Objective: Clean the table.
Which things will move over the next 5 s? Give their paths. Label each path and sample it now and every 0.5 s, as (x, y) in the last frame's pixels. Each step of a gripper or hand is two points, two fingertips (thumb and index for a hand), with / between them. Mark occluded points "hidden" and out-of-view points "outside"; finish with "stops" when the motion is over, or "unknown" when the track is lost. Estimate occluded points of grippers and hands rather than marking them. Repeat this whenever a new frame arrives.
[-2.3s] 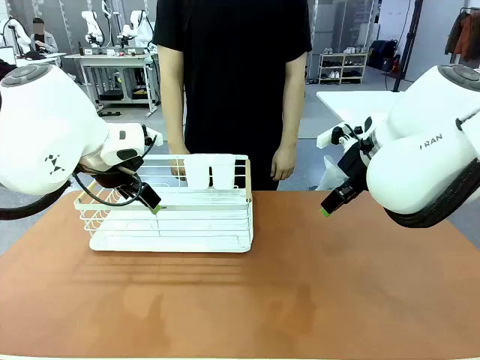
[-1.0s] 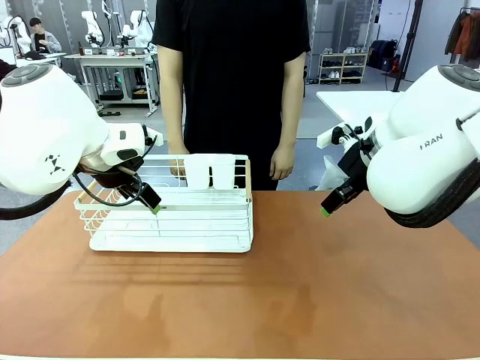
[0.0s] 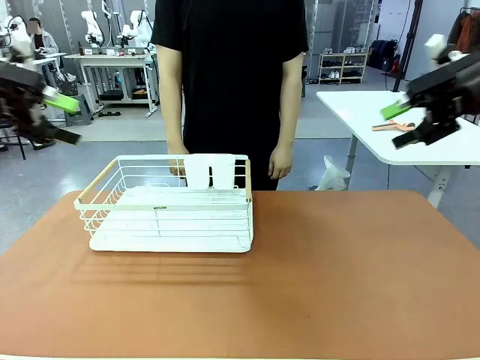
pink lint roller: (395, 126) (395, 126) (395, 126) (395, 126) (395, 126) (395, 126) (390, 119) (383, 109) (377, 100) (319, 95) (247, 90)
hand on the left: (189, 172)/(185, 179) (189, 172)/(185, 179) (189, 172)/(185, 179) (191, 174)/(186, 182) (194, 178)/(188, 186) (233, 175)/(229, 184) (257, 167)/(254, 176) (275, 159)/(272, 167) (293, 151)/(290, 158) (277, 122)/(276, 129) (251, 88)/(254, 94)
hand on the right: (269, 174)/(272, 178) (269, 174)/(272, 178) (269, 174)/(272, 178) (268, 166)/(271, 171) (266, 153)/(268, 158) (297, 138)/(301, 143) (322, 124)/(323, 130) (343, 110)/(341, 117) (364, 97)/(359, 105) (315, 85)/(311, 95) (247, 74)/(247, 85)
robot's left gripper: (79, 113)/(82, 141) outside outside outside stops
robot's right gripper: (391, 143)/(382, 116) outside outside outside stops

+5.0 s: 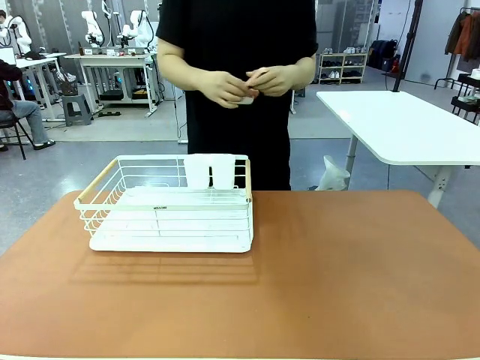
pink lint roller: (247, 90) (197, 107) (124, 125) (120, 124) (109, 127) (102, 130) (102, 131) stops
hand on the left: (251, 88)/(254, 94) (188, 101)/(191, 111) (124, 119)/(113, 125) (121, 116)/(106, 122) (110, 120)/(94, 124) (102, 122)/(87, 126) (102, 122)/(86, 126) stops
hand on the right: (247, 74)/(247, 85) (270, 129)/(272, 138) (311, 177)/(312, 182) (300, 180)/(301, 185) (286, 180)/(287, 186) (283, 180)/(284, 186) (286, 180)/(287, 186) stops
robot's left gripper: outside outside outside outside outside outside (13, 81)/(3, 128) (46, 94)/(35, 137) (69, 102)/(59, 143) (78, 108)/(69, 148) (79, 110)/(70, 147)

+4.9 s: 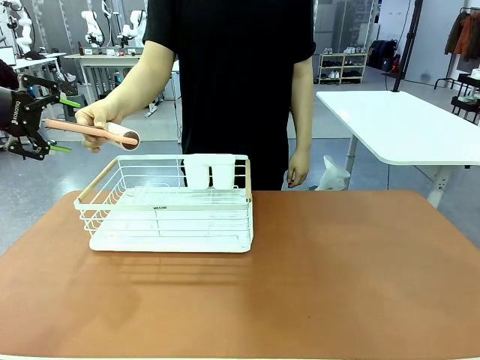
pink lint roller: (99, 133) (98, 134) (96, 134) (95, 133) (95, 133) (95, 133) (95, 133) (95, 133) (95, 133) (95, 133) (79, 137)
white wire dish rack: (169, 205) (169, 205) (169, 205) (169, 205) (169, 205) (169, 205) (173, 200) (197, 183) (241, 155) (259, 139) (245, 139)
hand on the left: (100, 124)/(84, 128) (98, 125)/(83, 129) (96, 126)/(81, 129) (97, 136)/(85, 141) (99, 152)/(94, 160) (107, 174)/(100, 184) (120, 180)/(109, 192) (145, 166)/(133, 179) (180, 144)/(167, 157) (186, 137)/(179, 148) (181, 133)/(175, 146)
hand on the right: (289, 182)/(289, 187) (288, 182)/(289, 187) (288, 182)/(289, 187) (286, 182)/(287, 188) (281, 183)/(283, 189) (268, 181)/(271, 193) (252, 178)/(262, 195) (262, 166)/(275, 182) (297, 144)/(309, 156) (307, 136)/(319, 147) (297, 132)/(307, 144)
robot's left gripper: (78, 108)/(69, 148) (82, 119)/(76, 142) (77, 128)/(77, 128) (78, 124)/(76, 133) (78, 124)/(76, 133) (78, 124)/(76, 133) (78, 124)/(76, 133) (78, 124)/(76, 133) (78, 124)/(76, 133) (78, 124)/(76, 133) (65, 123)/(60, 131)

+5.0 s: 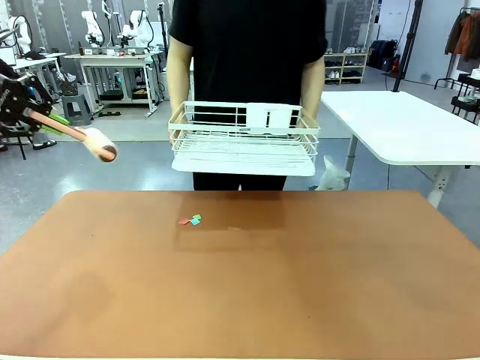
pink lint roller: (79, 137) (85, 154) (107, 177) (115, 179) (133, 184) (146, 192) (153, 201) (161, 206) (187, 208) (201, 206) (197, 199)
white wire dish rack: (245, 139) (222, 131) (218, 127) (232, 126) stops
red paper scrap: (185, 221) (185, 221) (185, 221) (185, 221) (185, 221) (185, 221) (185, 221) (185, 221) hidden hidden (209, 204)
blue paper scrap: (195, 221) (195, 221) (195, 221) (195, 221) (195, 221) (195, 221) (195, 221) (195, 221) hidden hidden (202, 200)
green paper scrap: (197, 217) (197, 217) (197, 217) (197, 217) (197, 217) (197, 217) (197, 217) (197, 217) hidden hidden (203, 196)
hand on the left: (181, 133)/(175, 146) (167, 124)/(160, 137) (166, 120)/(159, 133) (180, 119)/(173, 132) (187, 122)/(179, 134) (188, 124)/(179, 134) (185, 123)/(176, 133) stops
hand on the right: (297, 132)/(307, 144) (272, 121)/(281, 135) (264, 117)/(274, 130) (278, 120)/(287, 131) (281, 123)/(289, 134) (279, 124)/(288, 134) (278, 123)/(287, 133) (277, 122)/(286, 133) stops
robot's left gripper: (65, 123)/(60, 131) (82, 146)/(75, 150) (100, 159)/(94, 162) (103, 160)/(96, 163) (128, 168)/(122, 171) (140, 175)/(135, 178) (145, 187)/(140, 190) (153, 191)/(147, 194) (178, 193)/(173, 196) (201, 193)/(196, 196) (198, 181)/(192, 183)

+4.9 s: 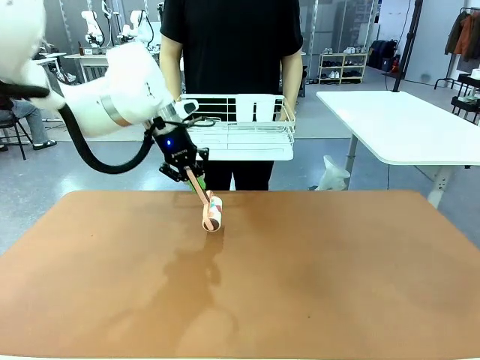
pink lint roller: (208, 204) (156, 177) (125, 165) (101, 157) (76, 149) (71, 147) (71, 147) (71, 147) (71, 147) (76, 145) (88, 139)
white wire dish rack: (233, 128) (235, 126) (238, 128) (242, 130) (246, 132) (240, 159) (231, 193) (233, 204) stops
red paper scrap: (219, 209) (169, 185) (140, 175) (116, 167) (92, 160) (87, 158) (87, 158) (87, 158) (87, 158) (87, 158) hidden
blue paper scrap: (212, 205) (162, 180) (131, 169) (107, 161) (82, 153) (77, 151) (77, 151) (77, 151) (77, 151) (77, 151) hidden
green paper scrap: (213, 200) (164, 177) (135, 166) (110, 158) (86, 149) (81, 148) (81, 148) (81, 148) (81, 148) (81, 148) hidden
hand on the left: (186, 121)/(177, 132) (187, 119)/(178, 131) (189, 120)/(180, 132) (192, 122)/(184, 134) (194, 123)/(187, 136) (183, 146)/(173, 160) (168, 174)/(155, 188) (164, 174)/(153, 184) (180, 168)/(174, 175) (193, 169)/(192, 176) (182, 170)/(180, 178)
hand on the right: (280, 120)/(288, 131) (281, 119)/(289, 131) (284, 120)/(293, 132) (288, 122)/(297, 135) (292, 124)/(301, 137) (294, 146)/(305, 160) (295, 173)/(307, 187) (306, 175)/(317, 185) (303, 170)/(310, 178) (298, 171)/(303, 178) (283, 169)/(287, 176)
robot's left gripper: (203, 186)/(196, 188) (161, 158)/(153, 160) (73, 122)/(64, 123) (64, 123)/(56, 124) (65, 123)/(57, 124) (65, 123)/(57, 124) (65, 123)/(57, 124) (65, 123)/(57, 124) (65, 123)/(57, 124) (65, 123)/(57, 124) (81, 117)/(73, 120)

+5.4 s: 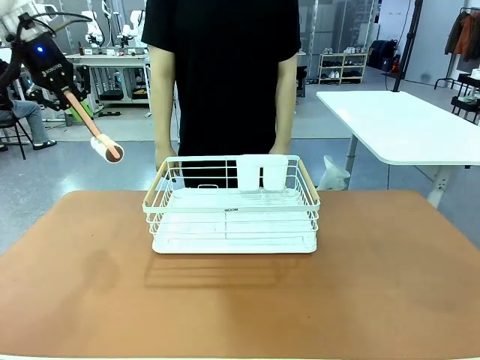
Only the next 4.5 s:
pink lint roller: (98, 134) (108, 152) (113, 165) (115, 173) (116, 182) (112, 188) (109, 199) (108, 204) (108, 210) (108, 212)
red paper scrap: hidden (106, 175) (107, 179) (109, 187) (111, 194) (106, 200) (103, 209) (103, 210) hidden hidden
blue paper scrap: hidden hidden hidden hidden hidden hidden hidden (110, 200) (104, 200) (101, 201)
hand on the left: (174, 171)/(171, 180) (183, 173)/(181, 182) (189, 173)/(187, 182) (192, 173)/(189, 182) stops
robot's left gripper: (89, 117)/(81, 121) (96, 140)/(91, 144) (106, 156)/(103, 161) (105, 168)/(103, 173) (107, 167)/(104, 172) (104, 172)/(101, 177) (105, 178)/(96, 192) (102, 189)/(91, 206) (98, 198)/(83, 218) (99, 196)/(84, 216)

